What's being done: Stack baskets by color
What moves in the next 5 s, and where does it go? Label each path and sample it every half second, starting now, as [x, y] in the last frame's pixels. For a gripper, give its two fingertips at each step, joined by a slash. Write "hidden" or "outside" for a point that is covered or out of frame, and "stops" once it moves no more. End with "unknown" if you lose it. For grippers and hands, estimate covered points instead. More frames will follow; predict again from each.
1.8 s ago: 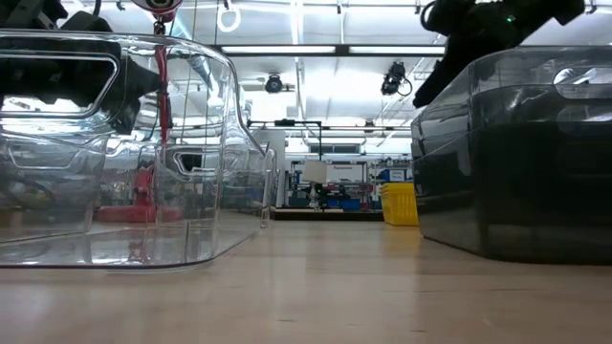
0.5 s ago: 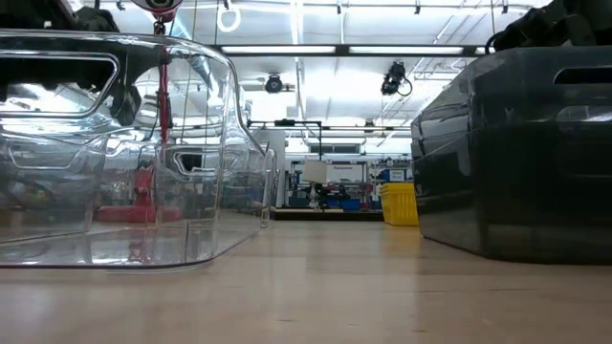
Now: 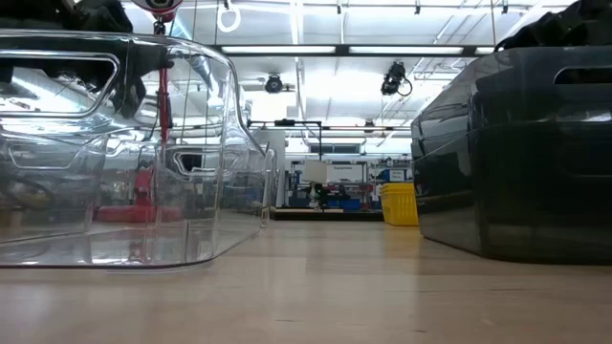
clear plastic basket: [115, 150] [115, 150] [115, 150] [115, 150] [115, 150] [115, 150] [115, 150] [115, 150] [119, 154] [126, 159] [135, 130]
robot's left gripper: [168, 61]/[165, 53] [168, 59]/[163, 49] [165, 56]/[159, 44] [167, 26]/[161, 10] [128, 33]/[119, 13] [115, 31]/[100, 4] [144, 78]/[109, 15] [110, 149]/[68, 121] [108, 172]/[80, 163] [98, 169]/[95, 168] [60, 76]/[59, 75]
robot's right gripper: [466, 87]/[450, 102] [450, 93]/[442, 106] stops

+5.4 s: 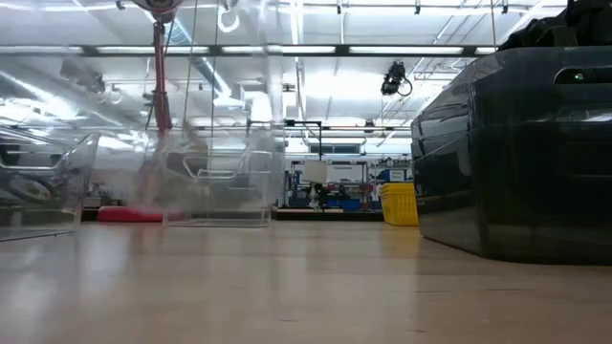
clear plastic basket: [143, 100] [183, 37] [201, 49] [215, 89] [226, 125] [225, 124] [223, 137] [221, 172] stops
robot's left gripper: outside outside [188, 6]/[188, 5] [206, 73]/[205, 73] [221, 112]/[220, 112] [223, 112]/[223, 112] [225, 113]/[224, 111] [222, 101]/[218, 100] [126, 96]/[117, 88] [66, 111]/[52, 111] [14, 56]/[5, 42]

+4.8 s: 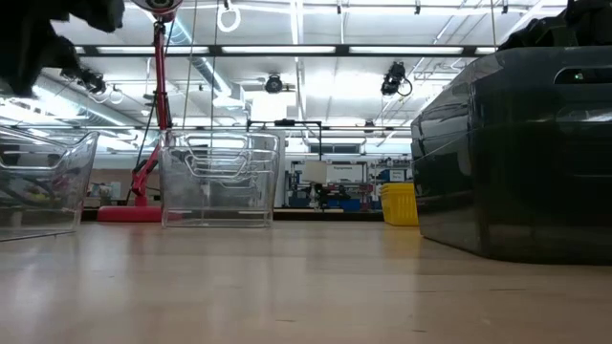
clear plastic basket: [19, 183] [19, 183] [19, 183] [19, 183] [19, 183] [16, 173] [32, 127] [53, 77] [94, 42] [155, 36] [198, 53]
robot's left gripper: [30, 97]/[21, 88] outside outside outside outside outside outside outside outside [147, 4]/[147, 4] [204, 48]/[203, 48]

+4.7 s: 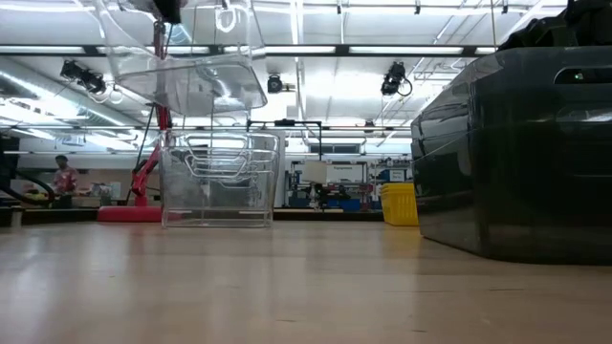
clear plastic basket: [180, 40] [210, 61] [217, 83] [217, 107] [218, 129] [216, 143] [215, 153] stops
robot's left gripper: [176, 25]/[176, 25] [212, 58]/[212, 58] [227, 69]/[227, 69] [230, 86]/[230, 86] [217, 121]/[217, 121] [218, 121]/[216, 121] [226, 98]/[223, 96] [209, 68]/[207, 62] [188, 66]/[184, 58] [182, 57]/[177, 47] [174, 74]/[168, 64]
robot's right gripper: [450, 92]/[442, 106] [450, 92]/[442, 106] [450, 92]/[442, 106] [450, 92]/[442, 106] [450, 93]/[442, 106] [450, 93]/[442, 106] [450, 94]/[442, 107] [450, 93]/[442, 106] [451, 98]/[443, 111] [471, 121]/[461, 132] [484, 82]/[472, 96]

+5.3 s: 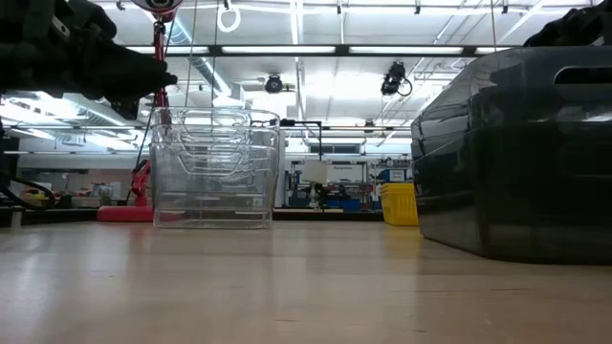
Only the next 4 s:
robot's left gripper: [173, 76]/[167, 66] [167, 71]/[162, 66] [137, 48]/[137, 48] [132, 57]/[131, 56] stops

